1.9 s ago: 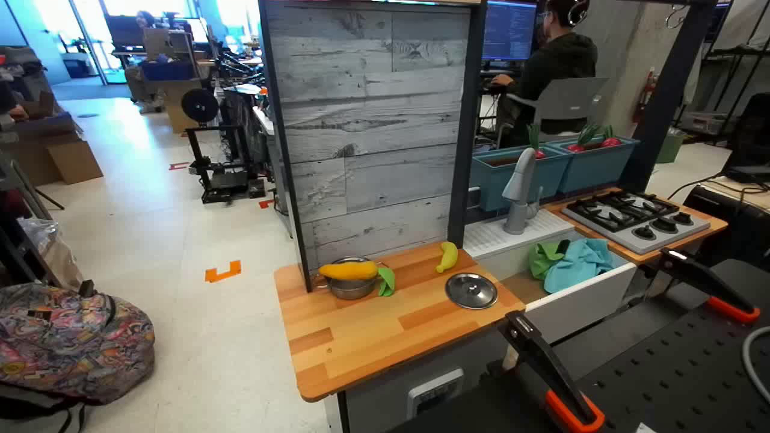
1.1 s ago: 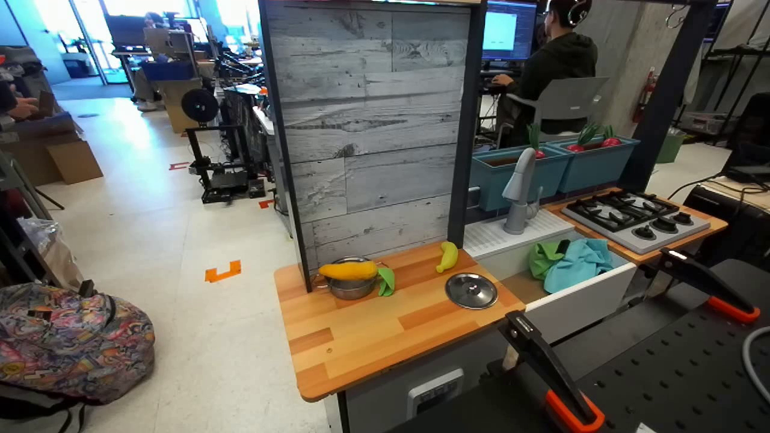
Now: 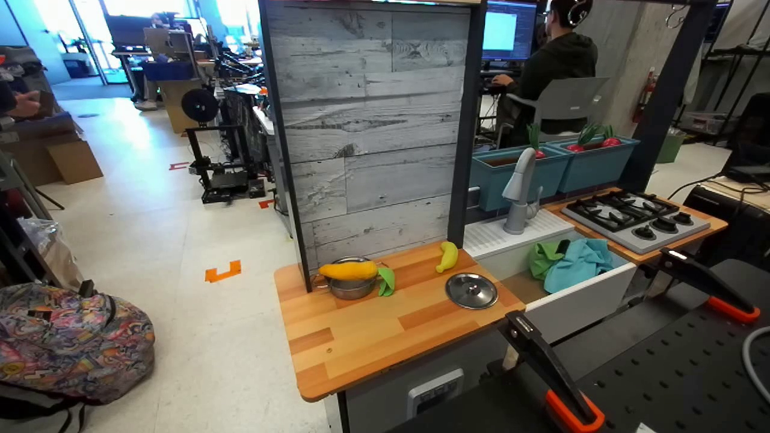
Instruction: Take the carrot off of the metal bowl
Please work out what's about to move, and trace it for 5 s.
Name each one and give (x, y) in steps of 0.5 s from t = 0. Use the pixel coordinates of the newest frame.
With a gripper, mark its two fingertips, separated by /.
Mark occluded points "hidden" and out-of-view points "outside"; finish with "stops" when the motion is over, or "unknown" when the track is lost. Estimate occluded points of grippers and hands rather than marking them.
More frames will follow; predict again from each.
gripper: outside outside outside outside outside (507, 83)/(478, 86) (474, 111)/(443, 119) (458, 129)/(427, 141) (433, 199)/(403, 218) (405, 230)/(379, 252) (377, 245)/(352, 269)

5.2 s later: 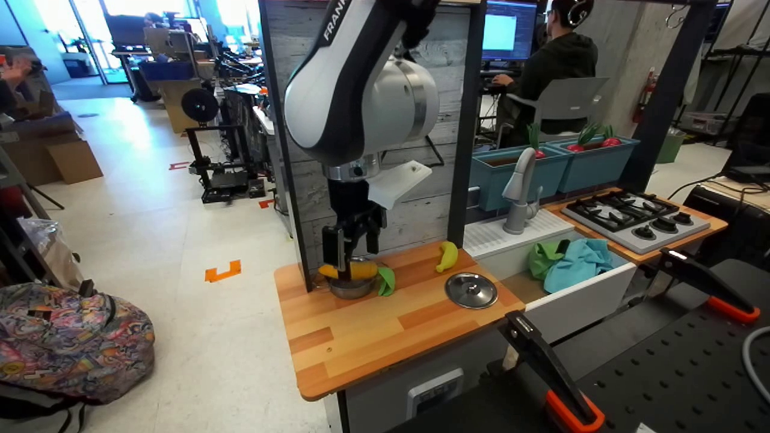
orange plush carrot with green leaves: (359, 274) (357, 279) (355, 283) (355, 288) (360, 295) (365, 302) (372, 309) (382, 309) stops
gripper: (373, 253)/(348, 279) (370, 266)/(348, 290) (365, 278)/(357, 287) (364, 281)/(361, 284) (365, 266)/(363, 270) (377, 277)/(375, 281) (384, 304)/(383, 308) (395, 300)/(394, 306) (398, 289)/(395, 316) (385, 268)/(377, 307) (387, 262)/(378, 303)

